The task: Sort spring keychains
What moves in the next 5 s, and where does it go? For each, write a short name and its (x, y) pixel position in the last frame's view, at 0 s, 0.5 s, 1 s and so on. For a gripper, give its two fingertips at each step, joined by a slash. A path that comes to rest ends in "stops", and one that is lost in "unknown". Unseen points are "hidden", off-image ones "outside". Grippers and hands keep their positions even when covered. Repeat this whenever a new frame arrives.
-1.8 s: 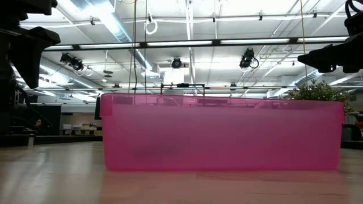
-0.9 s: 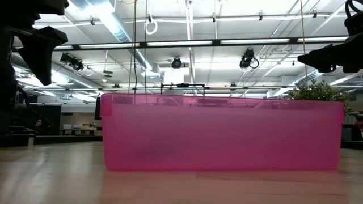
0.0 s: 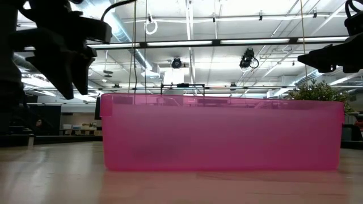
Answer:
left gripper: (70, 99)/(85, 95) (88, 104)/(97, 99) (102, 108)/(105, 105) (109, 111)/(111, 110) (114, 114)/(116, 113) (118, 116)/(121, 115) (121, 117)/(124, 116) (123, 117)/(125, 116) (121, 116)/(123, 116) (118, 117)/(117, 116) (118, 117)/(117, 116)

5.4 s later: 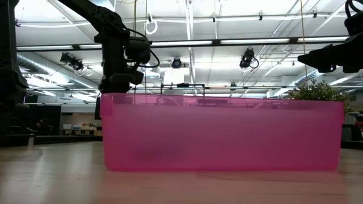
left gripper: (119, 117)/(118, 116) (123, 117)/(123, 116) (125, 116)/(125, 115) (128, 114)/(127, 113) (131, 117)/(130, 116) (133, 125)/(131, 123) (131, 129)/(129, 127) (126, 134)/(124, 132) (128, 135)/(126, 133) (129, 133)/(128, 132) (127, 137)/(125, 135)

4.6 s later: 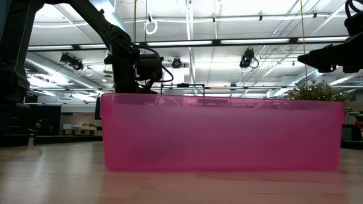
left gripper: (129, 133)/(128, 131) (126, 138)/(125, 135) (127, 139)/(126, 137) (129, 140)/(128, 138) (130, 141)/(129, 138) (130, 141)/(128, 139) (128, 142)/(127, 140) (127, 142)/(126, 140) (125, 143)/(124, 140) (123, 143)/(122, 141) (121, 143)/(120, 141)

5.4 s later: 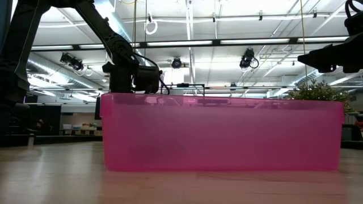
black spring keychain: hidden hidden (113, 142) (113, 142) (113, 142) (108, 141) (108, 138) hidden hidden (133, 97) (135, 84)
left gripper: (119, 143)/(119, 141) (116, 143)/(116, 141) (113, 143)/(114, 142) (112, 143)/(113, 142) (112, 143)/(113, 142) (107, 142)/(108, 141) (106, 139)/(107, 138) (110, 128)/(112, 127) (117, 116)/(118, 115) (126, 104)/(128, 103) (132, 87)/(134, 86)

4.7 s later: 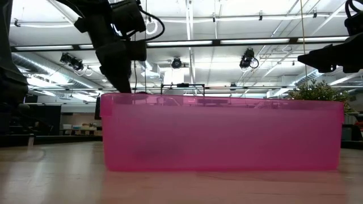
black spring keychain: (133, 97) (136, 75) (133, 71) (148, 67) (159, 63) (175, 69) (192, 70) (194, 77) (201, 77) stops
left gripper: (131, 100)/(133, 99) (133, 79)/(135, 78) (131, 74)/(133, 73) (146, 71)/(147, 70) (155, 67)/(157, 66) (172, 73)/(174, 72) (188, 75)/(189, 74) (191, 81)/(191, 80) (197, 81)/(198, 80) stops

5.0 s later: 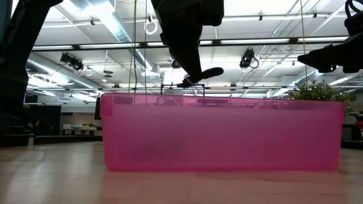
left gripper: (199, 80)/(197, 81) (200, 78)/(197, 82) (200, 78)/(197, 82) (195, 80)/(193, 85) (187, 85)/(185, 88) (169, 88)/(170, 88) (152, 93)/(155, 91) (140, 101)/(145, 100) (127, 110)/(135, 109) (122, 114)/(138, 110) (141, 107)/(157, 101)

